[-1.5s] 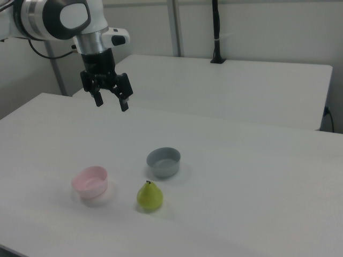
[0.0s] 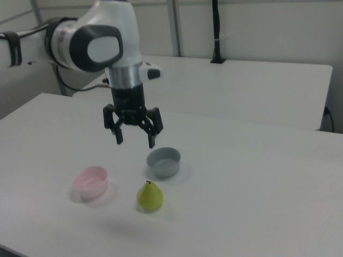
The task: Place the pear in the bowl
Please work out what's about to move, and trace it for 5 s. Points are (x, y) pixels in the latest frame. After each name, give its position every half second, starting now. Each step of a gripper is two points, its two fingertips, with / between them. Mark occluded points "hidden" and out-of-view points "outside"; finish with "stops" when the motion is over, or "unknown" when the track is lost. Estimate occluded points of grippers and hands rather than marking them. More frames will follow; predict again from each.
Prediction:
green pear: (150, 197) (150, 197) (150, 197) (149, 190) (147, 178) (140, 160) (122, 140) (106, 151) (90, 162) (87, 169) (88, 175)
gripper: (152, 147)/(122, 144) (158, 187)/(130, 185) (164, 198)/(137, 196) (162, 196)/(137, 195) (160, 196)/(139, 195) (151, 158)/(128, 157) (129, 139)/(106, 139) (93, 140)/(72, 141) (95, 162)/(74, 162) (96, 172)/(76, 172) (97, 176)/(77, 176)

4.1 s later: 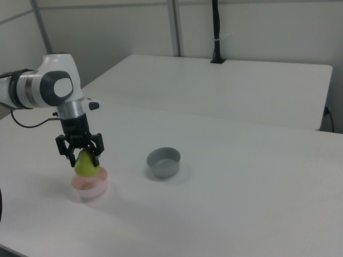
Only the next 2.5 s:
green pear: (86, 164) (87, 171) (88, 176) (89, 177) stops
gripper: (96, 166)/(75, 166) (97, 173)/(76, 173) (97, 176)/(77, 176) (99, 174)/(76, 175) (99, 164)/(75, 164) (101, 128)/(77, 128)

